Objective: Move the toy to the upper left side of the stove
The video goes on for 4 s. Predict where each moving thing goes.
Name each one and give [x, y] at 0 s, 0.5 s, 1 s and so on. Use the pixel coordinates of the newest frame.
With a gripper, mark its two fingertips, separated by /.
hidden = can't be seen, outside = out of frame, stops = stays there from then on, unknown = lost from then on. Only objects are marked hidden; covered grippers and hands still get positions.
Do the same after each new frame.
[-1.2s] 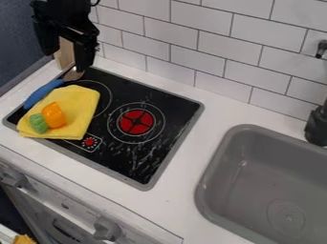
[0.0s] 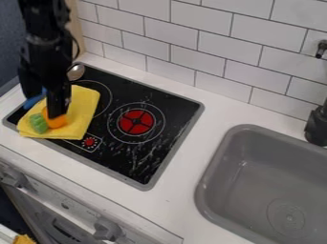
orange and green toy: [49, 118] [49, 117] [50, 111] [54, 93] [67, 69] [79, 68] [81, 71] [83, 73] [83, 73]
black robot gripper: [32, 98]/[55, 117] [37, 110]/[56, 126] [40, 108]/[57, 122] [44, 92]/[63, 104] [57, 69]/[76, 80] [68, 67]/[87, 78] [71, 70]/[90, 81] [72, 68]/[92, 79] [65, 48]/[88, 62]

